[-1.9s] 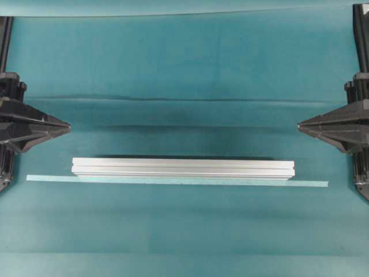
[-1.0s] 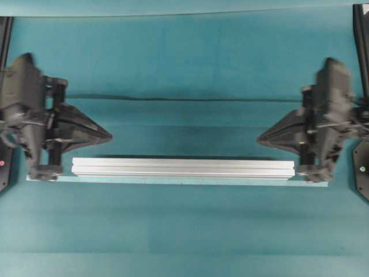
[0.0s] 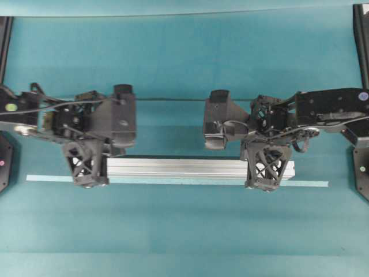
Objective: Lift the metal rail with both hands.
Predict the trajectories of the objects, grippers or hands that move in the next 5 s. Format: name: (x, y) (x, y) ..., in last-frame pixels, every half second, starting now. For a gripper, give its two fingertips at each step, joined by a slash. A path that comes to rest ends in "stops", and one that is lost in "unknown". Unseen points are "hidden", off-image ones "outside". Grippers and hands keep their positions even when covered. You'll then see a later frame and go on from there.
silver metal rail: (183, 168) (183, 168) (183, 168) (183, 168) (183, 168) (183, 168) (183, 168) (183, 168) (183, 168) (184, 167) (186, 159)
robot's left gripper: (132, 154)/(132, 154) (135, 155)/(135, 155) (135, 148)/(132, 172) (131, 145)/(128, 184) (135, 148)/(132, 186) (135, 148)/(132, 184) (135, 150)/(133, 185) (135, 151)/(132, 185) (133, 165)/(132, 178) (133, 163)/(132, 177) (131, 156)/(130, 170)
robot's right gripper: (240, 161)/(240, 160) (240, 162)/(240, 160) (240, 183)/(243, 146) (237, 184)/(239, 146) (235, 186)/(237, 149) (237, 188)/(239, 153) (237, 188)/(240, 154) (237, 188)/(240, 154) (238, 180)/(239, 166) (239, 180)/(241, 166) (244, 173)/(246, 158)

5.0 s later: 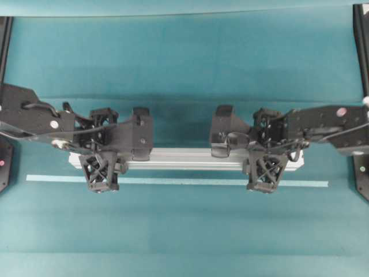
silver metal rail: (186, 159) (186, 149) (185, 140) (186, 127) (187, 113) (185, 100) (186, 93) (186, 92) (189, 106) (189, 133) (184, 143)
robot's left gripper: (131, 155)/(130, 169) (127, 145)/(127, 159) (126, 136)/(126, 152) (125, 123)/(125, 141) (122, 109)/(122, 128) (118, 95)/(118, 116) (118, 89)/(119, 110) (118, 89)/(119, 110) (124, 103)/(124, 123) (125, 130)/(126, 146) (126, 138)/(126, 154)
robot's right gripper: (244, 172)/(246, 156) (248, 161)/(251, 145) (250, 153)/(252, 136) (257, 144)/(259, 125) (266, 134)/(268, 114) (270, 122)/(272, 100) (271, 117)/(273, 95) (271, 115)/(273, 92) (269, 131)/(271, 110) (254, 150)/(257, 132) (248, 159)/(250, 142)

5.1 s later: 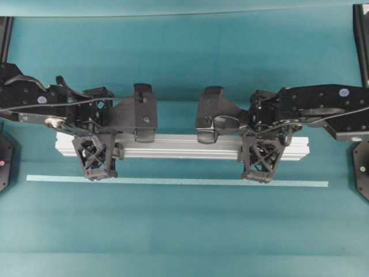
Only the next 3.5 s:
silver metal rail: (182, 147) (181, 152) (183, 158) (182, 167) stops
robot's left gripper: (127, 140)/(127, 155) (130, 148)/(130, 162) (130, 153)/(130, 166) (133, 161)/(132, 174) (136, 162)/(135, 175) (137, 164)/(137, 178) (137, 165)/(136, 178) (138, 155)/(136, 190)
robot's right gripper: (244, 160)/(247, 144) (236, 165)/(238, 150) (240, 170)/(242, 156) (238, 180)/(240, 165) (238, 179)/(240, 165) (238, 179)/(240, 165) (236, 179)/(237, 164) (235, 185)/(240, 153)

